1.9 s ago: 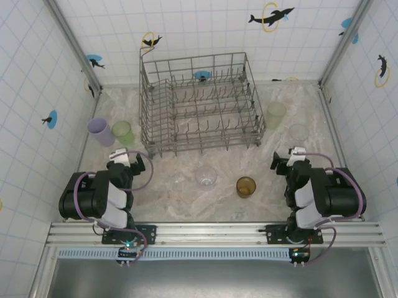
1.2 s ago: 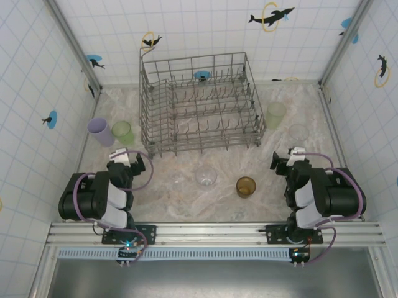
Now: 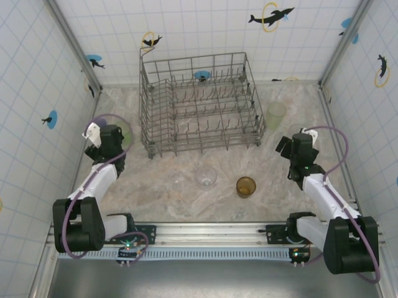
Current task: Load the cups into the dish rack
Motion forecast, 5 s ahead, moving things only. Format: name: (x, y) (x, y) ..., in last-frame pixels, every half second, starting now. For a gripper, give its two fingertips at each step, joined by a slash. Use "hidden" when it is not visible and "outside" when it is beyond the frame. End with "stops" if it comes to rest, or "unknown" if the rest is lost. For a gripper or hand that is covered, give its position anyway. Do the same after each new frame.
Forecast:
amber glass cup: (246, 187) (246, 187) (246, 187) (246, 187) (246, 187) (247, 187) (249, 186) (257, 173) (266, 155) (273, 130) (264, 108)
robot's left gripper: (90, 146)/(107, 131) (96, 139)/(115, 125) (112, 118)/(130, 106) (126, 116)/(146, 106) (140, 111)/(160, 102) (144, 110)/(164, 102) (144, 111)/(164, 102) (146, 112)/(166, 103) (146, 112)/(166, 104) (146, 111)/(166, 103) (148, 110)/(168, 102)
robot's right gripper: (284, 139)/(306, 148) (269, 144)/(292, 150) (254, 161)/(277, 163) (249, 170)/(265, 170) (250, 179)/(263, 179) (254, 187)/(261, 186) (257, 185)/(258, 185) (265, 176)/(267, 176) (274, 156)/(275, 156) (283, 131)/(285, 131) (275, 105)/(276, 105)

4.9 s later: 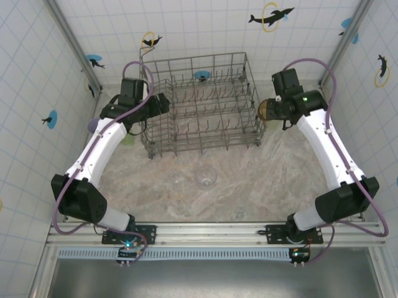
amber glass cup: (269, 110) (245, 101) (223, 97) (211, 92) (207, 84) (201, 89) (197, 88) (193, 88) (190, 89) (190, 87) (189, 80)
robot's left gripper: (147, 110)/(168, 103) (152, 107)/(172, 100) (160, 102)/(179, 93) (172, 92)/(187, 82) (183, 96)/(192, 81) (187, 89)/(190, 72) (187, 91)/(190, 74) (188, 93)/(189, 76) (188, 90)/(189, 81) (188, 90)/(188, 80) (184, 77)/(187, 68)
robot's right gripper: (277, 111)/(279, 111) (256, 97)/(257, 97) (230, 97)/(231, 97) (216, 94)/(217, 95) (212, 85)/(212, 85) (206, 91)/(207, 91) (201, 94)/(201, 94) (197, 88)/(198, 89) (194, 90)/(195, 90) (194, 91)/(195, 93) (206, 85)/(212, 91)

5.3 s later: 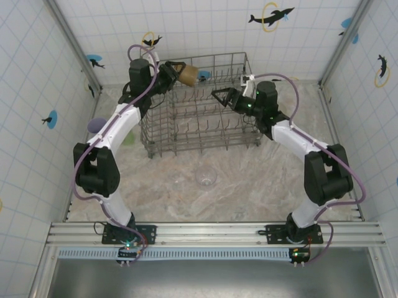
amber glass cup: (186, 74) (183, 76) (183, 80) (185, 84) (188, 91) (190, 93) hidden hidden hidden hidden hidden
robot's left gripper: (179, 74)/(185, 65) (174, 73)/(183, 67) (177, 81)/(188, 77) (178, 80)/(189, 77) (181, 86)/(193, 84) (184, 87)/(196, 87) (184, 87)/(196, 88) (183, 88)/(195, 88) (180, 90)/(197, 90) (177, 81)/(197, 80) (173, 78)/(195, 76)
robot's right gripper: (213, 92)/(223, 98) (227, 103)/(244, 106) (240, 116)/(259, 118) (246, 123)/(265, 126) (246, 125)/(266, 128) (246, 128)/(266, 131) (246, 128)/(266, 131) stops

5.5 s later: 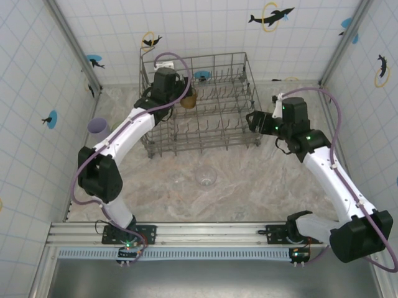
pale green frosted tumbler: (275, 115) (275, 115) (275, 115) (275, 115) (275, 115) (275, 115) (275, 111) (278, 101) (282, 91) (276, 80) (251, 76)
robot's left gripper: (166, 84)/(189, 81) (161, 99)/(184, 96) (158, 102)/(180, 99) (157, 107)/(180, 104) (156, 108)/(179, 105) (156, 110)/(178, 107) (156, 110)/(178, 107) (156, 110)/(178, 107) (156, 110)/(178, 107) (156, 110)/(178, 107) (160, 110)/(182, 107)
robot's right gripper: (247, 117)/(268, 120) (259, 104)/(282, 108) (278, 103)/(300, 110) (280, 109)/(299, 116) (281, 106)/(293, 111) (283, 109)/(287, 111) (284, 110)/(285, 110) (288, 104)/(289, 104) (294, 92)/(294, 92) (288, 81)/(289, 81) (265, 77)/(266, 77)

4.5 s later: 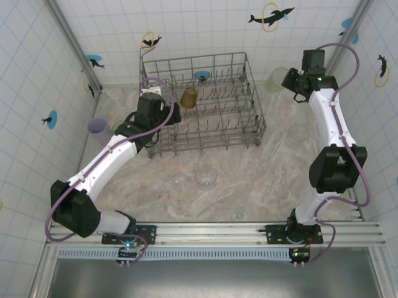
pale green frosted tumbler: (277, 80) (253, 77) (235, 91) (225, 96) (220, 94) (216, 88) (211, 85) (207, 86) (205, 85) (204, 84) (204, 82)
robot's left gripper: (156, 110)/(178, 107) (160, 110)/(182, 107) (162, 110)/(183, 105) (162, 107)/(176, 96) (168, 94)/(179, 83) (176, 87)/(183, 74) (182, 85)/(184, 70) (189, 87)/(189, 72) (194, 88)/(194, 73) (196, 88)/(196, 75) (196, 85)/(195, 75)
robot's right gripper: (290, 81)/(290, 81) (267, 77)/(267, 77) (247, 91)/(248, 91) (238, 100)/(238, 100) (233, 94)/(234, 94) (231, 90)/(231, 91) (226, 88)/(226, 88) (222, 88)/(222, 89) (220, 88)/(220, 89) (218, 89)/(218, 90) (215, 87)/(215, 88)

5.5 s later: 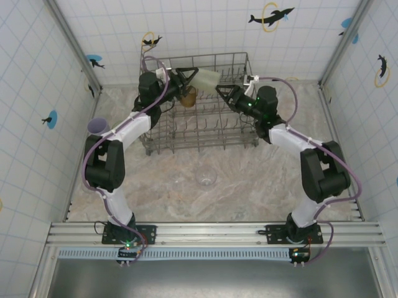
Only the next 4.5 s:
pale green frosted tumbler: (203, 79) (204, 71) (205, 73) (206, 78) (206, 82) (206, 85) (206, 88) (207, 91) hidden hidden
robot's left gripper: (197, 80)/(198, 70) (193, 69)/(200, 60) (193, 68)/(204, 62) (197, 72)/(210, 69) (198, 72)/(212, 72) (199, 76)/(213, 77) (200, 78)/(213, 79) (202, 80)/(216, 83) (204, 80)/(217, 84) (207, 83)/(219, 89)
robot's right gripper: (216, 87)/(220, 93) (224, 97)/(238, 103) (234, 104)/(252, 109) (242, 106)/(261, 111) stops

